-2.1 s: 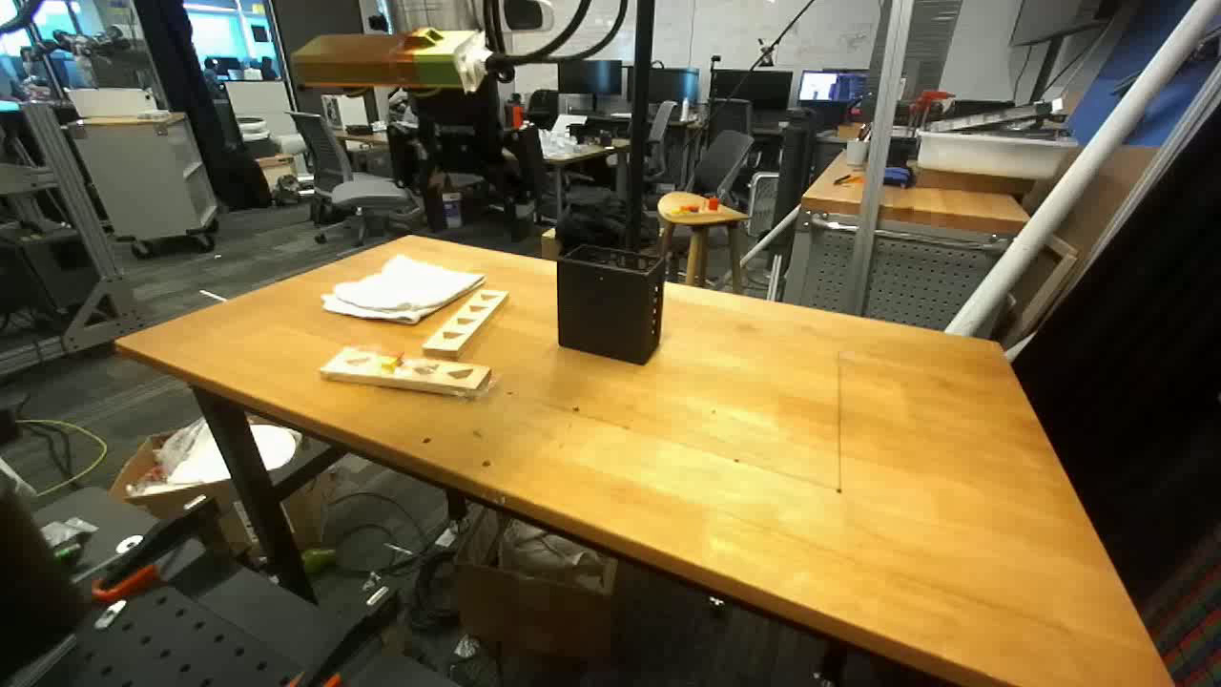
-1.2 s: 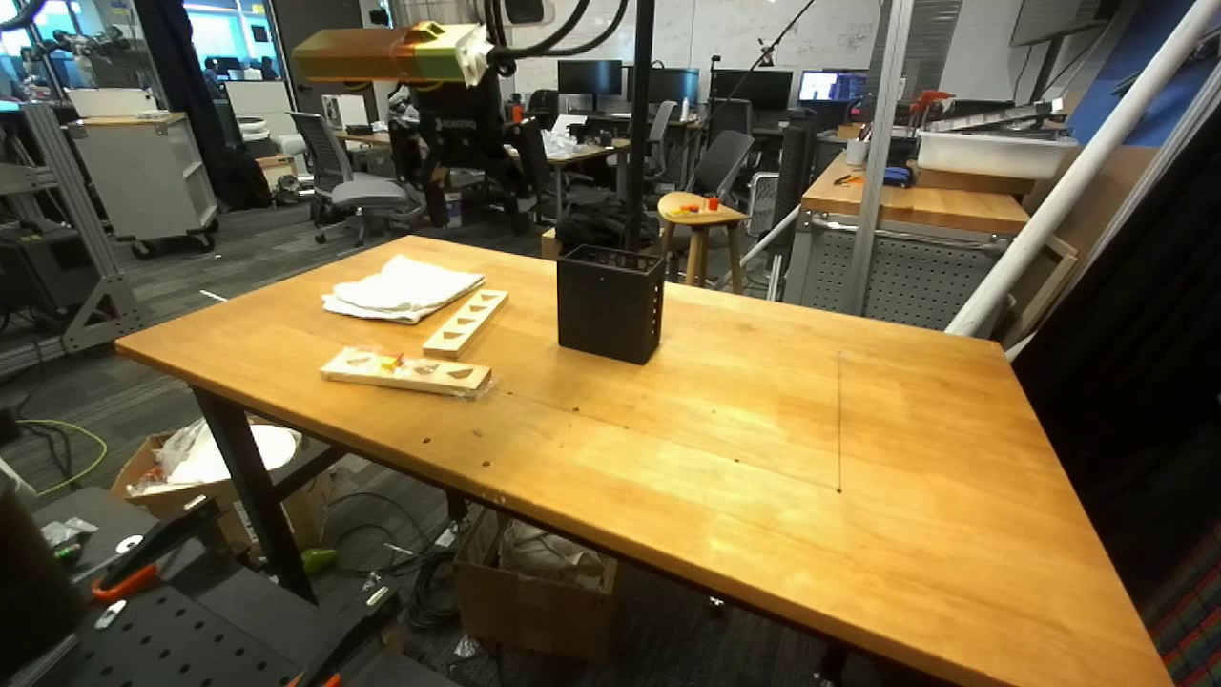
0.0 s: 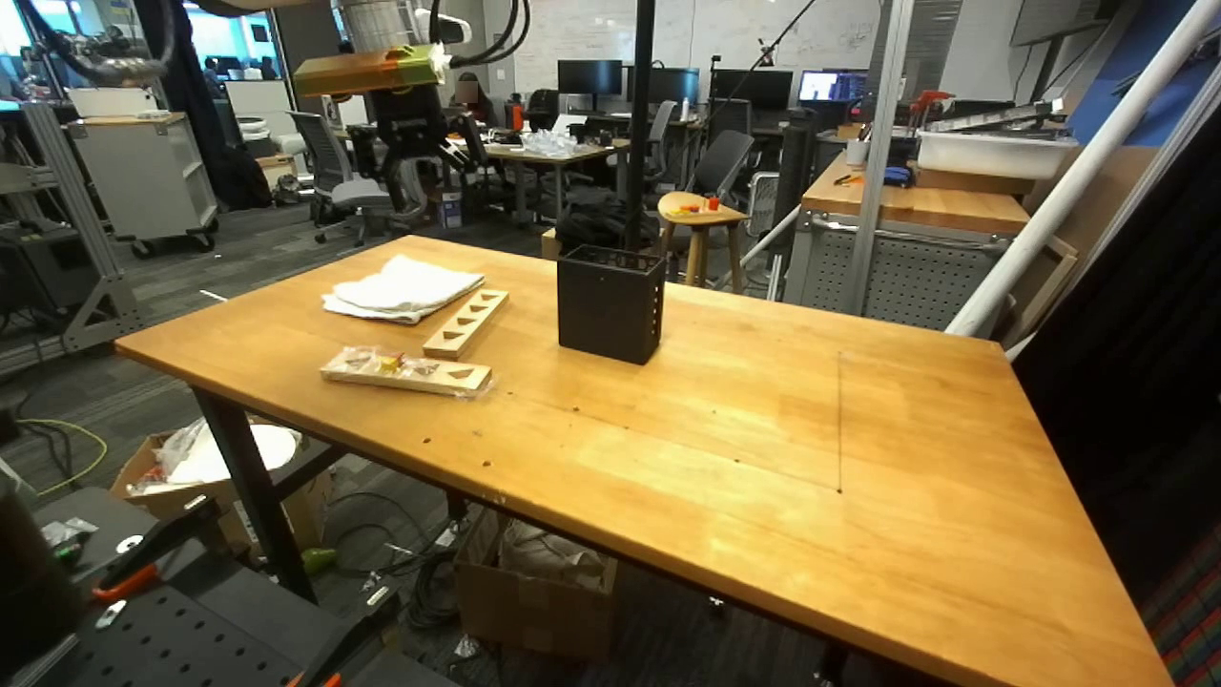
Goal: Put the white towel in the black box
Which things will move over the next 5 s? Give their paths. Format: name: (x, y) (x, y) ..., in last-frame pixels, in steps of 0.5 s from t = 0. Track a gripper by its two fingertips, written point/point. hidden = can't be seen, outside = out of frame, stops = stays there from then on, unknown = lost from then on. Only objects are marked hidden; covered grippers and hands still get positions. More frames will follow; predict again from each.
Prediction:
white towel: (401, 290) (401, 290) (401, 290) (401, 290) (401, 290) (400, 289) (399, 288) (399, 285) (400, 276) (441, 253) (486, 223)
gripper: (470, 202)/(405, 210) (464, 189)/(407, 195) (438, 202)/(386, 206) (423, 233)/(374, 236) (429, 273)/(382, 275) (438, 283)/(393, 285) (428, 280)/(407, 281) (412, 272)/(405, 273) (409, 251)/(402, 252) (447, 223)/(440, 224) (498, 187)/(490, 188)

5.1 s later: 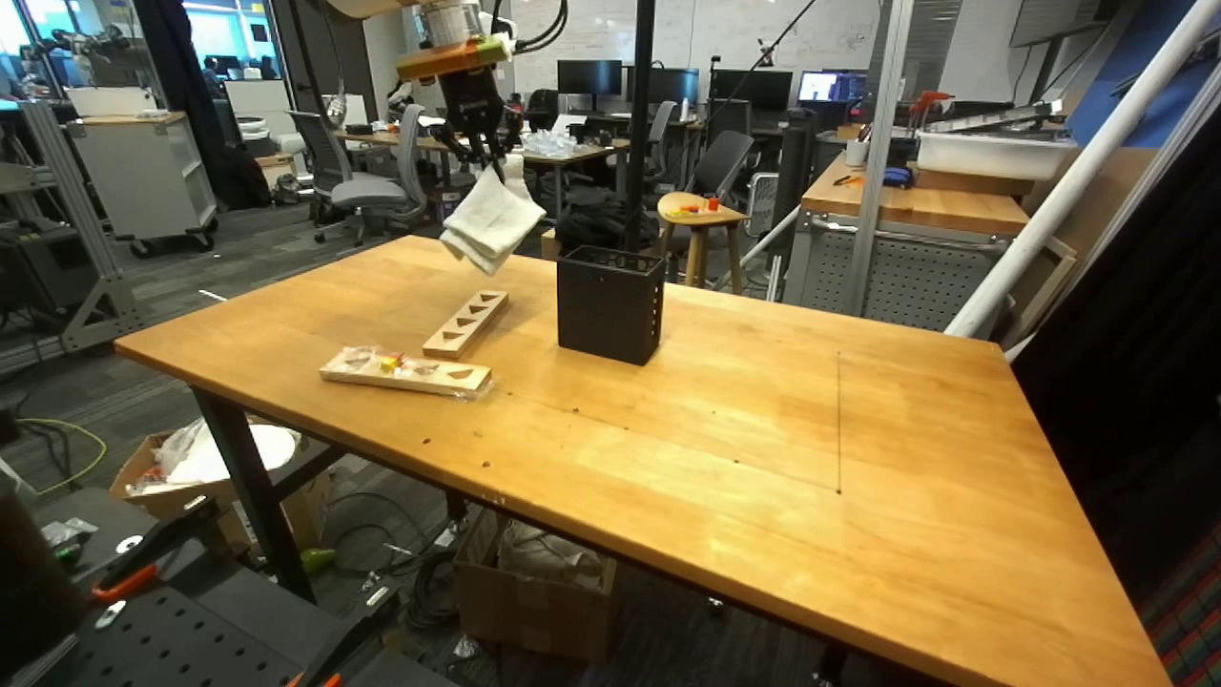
white towel: (492, 219) (530, 206) (578, 208) (589, 229) (597, 249) (607, 272) (605, 280) (605, 273) stops
gripper: (503, 183)/(495, 185) (543, 164)/(534, 166) (593, 162)/(583, 164) (602, 181)/(592, 183) (613, 205)/(603, 206) (624, 233)/(615, 234) (621, 261)/(612, 261) (619, 264)/(610, 264) (612, 273)/(604, 271) stops

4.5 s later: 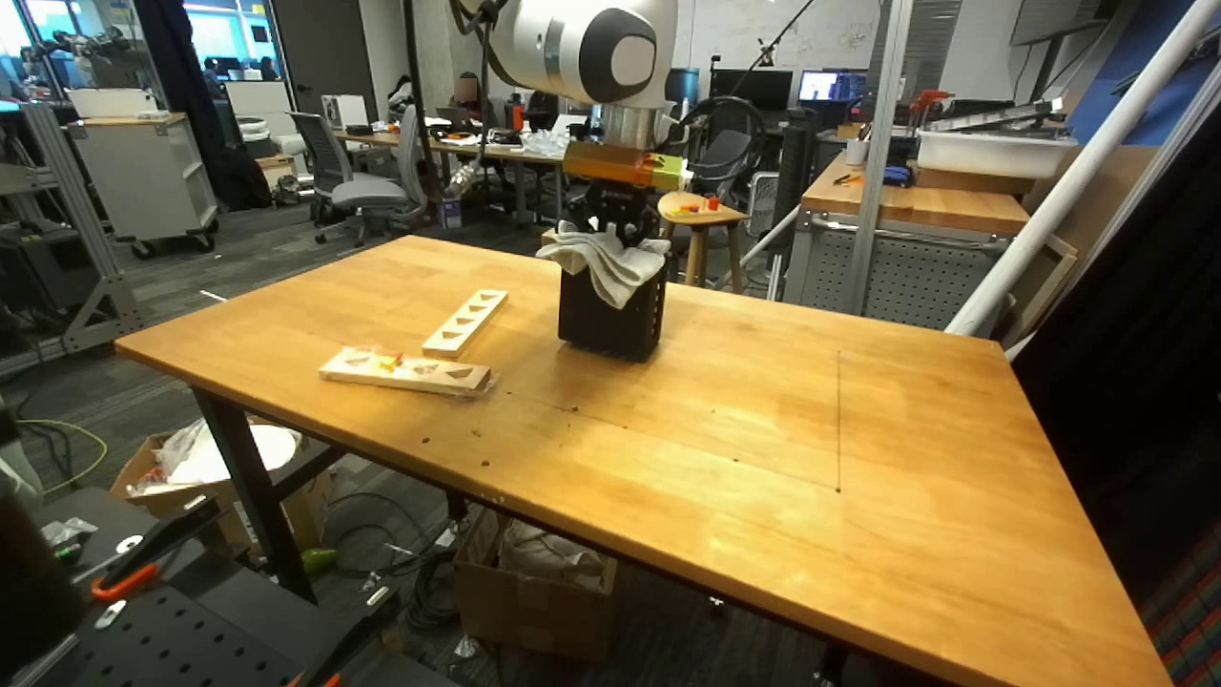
gripper: (612, 272)/(603, 270) (608, 267)/(599, 266) (604, 262)/(595, 260) (608, 260)/(587, 257) (633, 244)/(578, 238) (637, 204)/(592, 205) (597, 209)/(589, 210) (600, 228)/(592, 228) (613, 246)/(606, 246) (611, 266)/(603, 266) (611, 273)/(603, 272)

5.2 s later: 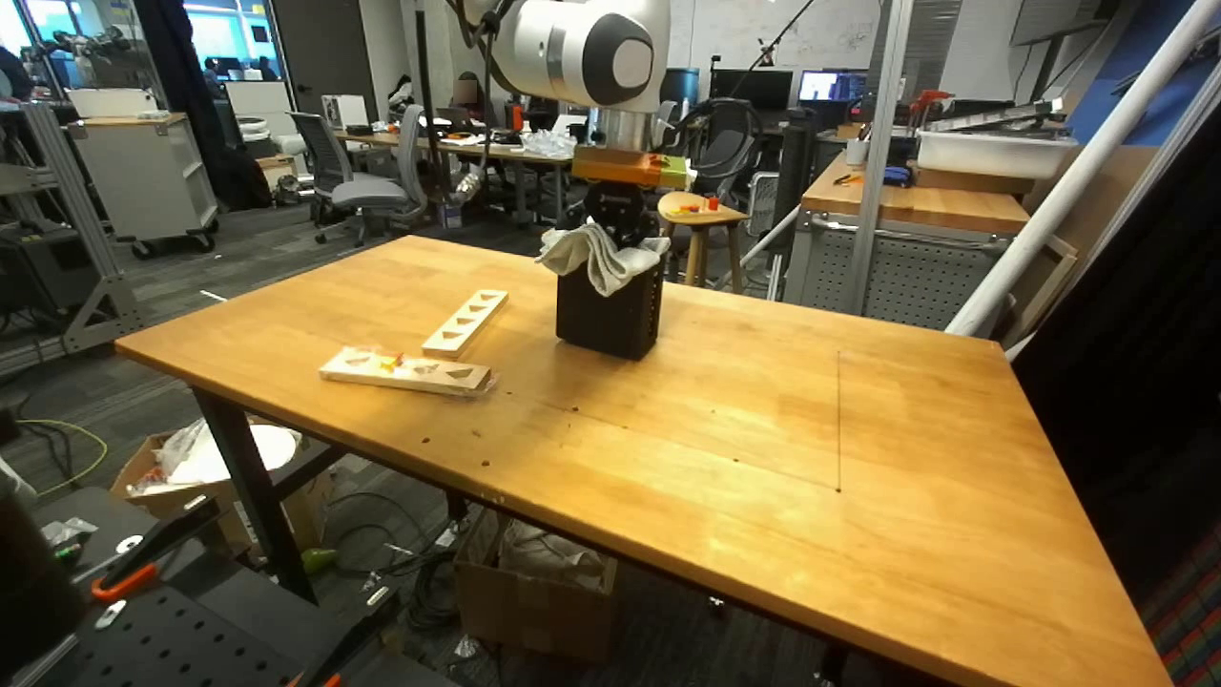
gripper: (610, 276)/(603, 275) (610, 278)/(602, 277) (614, 272)/(605, 271) (618, 263)/(611, 262) (625, 253)/(617, 253) (620, 224)/(612, 224) (594, 210)/(587, 210) (602, 220)/(595, 220) (616, 232)/(609, 232) (625, 246)/(618, 246) (626, 267)/(619, 267)

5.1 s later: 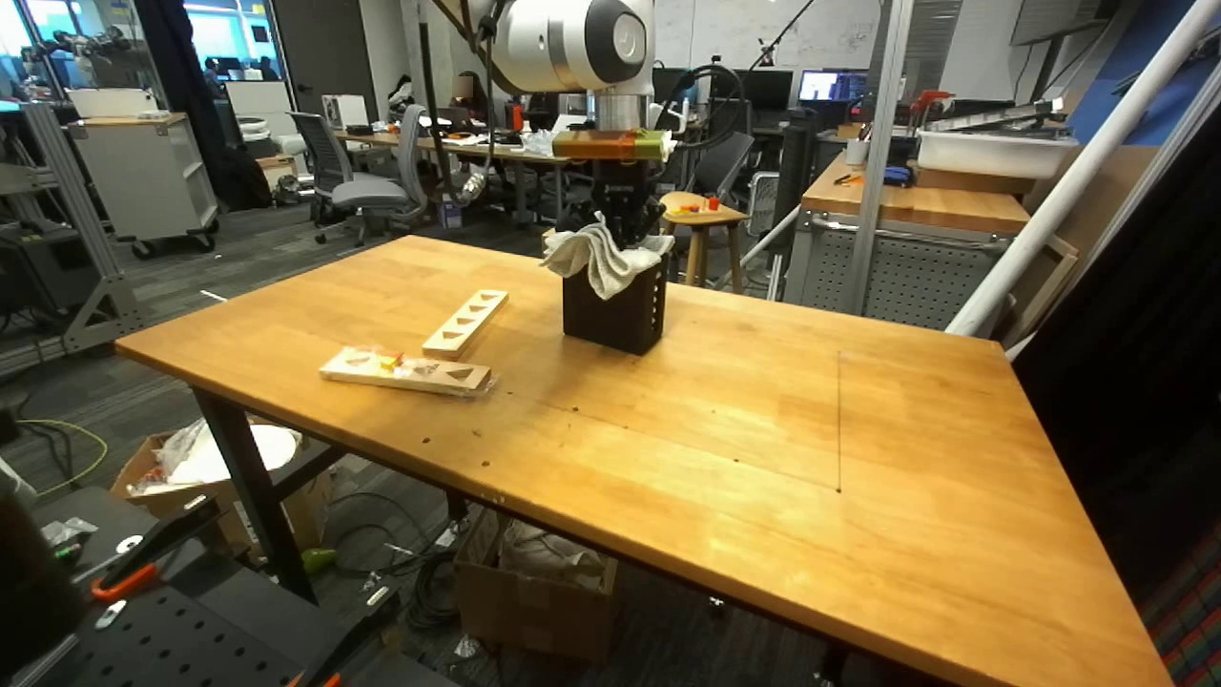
gripper: (625, 270)/(618, 269) (625, 279)/(618, 279) (624, 286)/(617, 285) (618, 302)/(612, 300) (620, 294)/(613, 294) (623, 264)/(615, 264) (643, 200)/(635, 201) (619, 192)/(611, 193) (605, 216)/(597, 216) (604, 237)/(596, 238) (612, 240)/(604, 241)

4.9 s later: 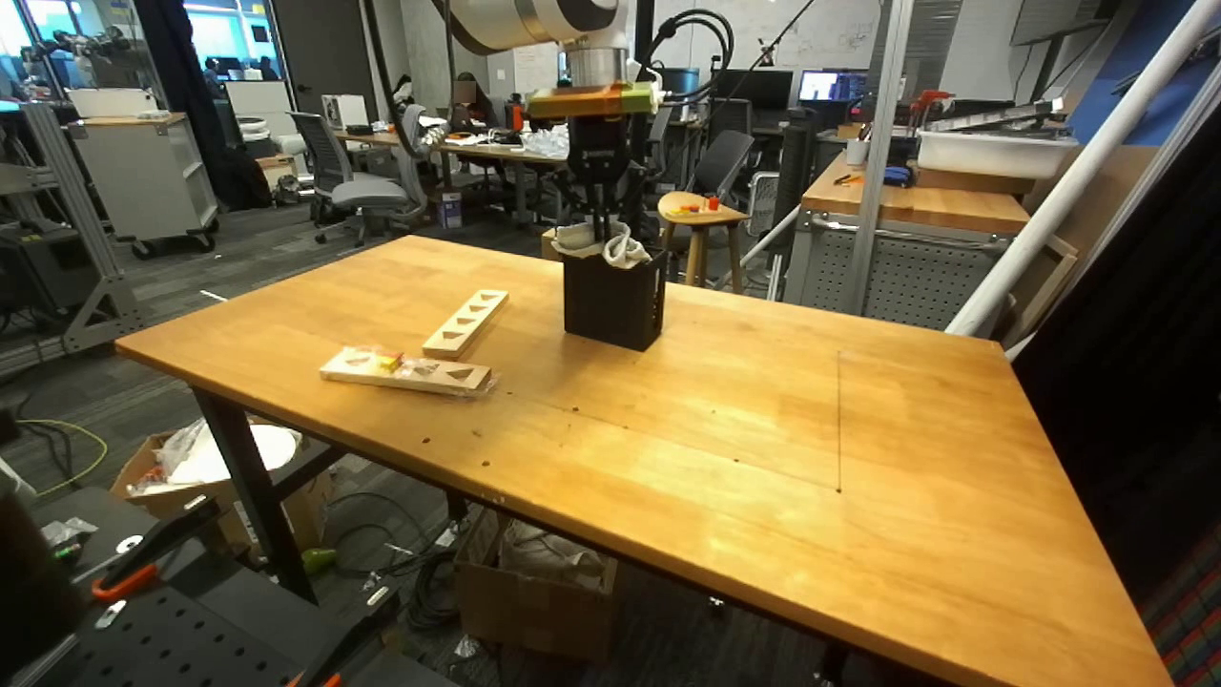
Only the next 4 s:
gripper: (609, 242)/(601, 243) (616, 237)/(608, 238) (614, 262)/(607, 262) (607, 278)/(600, 277) (599, 299)/(592, 298) (598, 299)/(591, 297) (605, 276)/(599, 275) (622, 227)/(615, 226) (640, 196)/(623, 196)

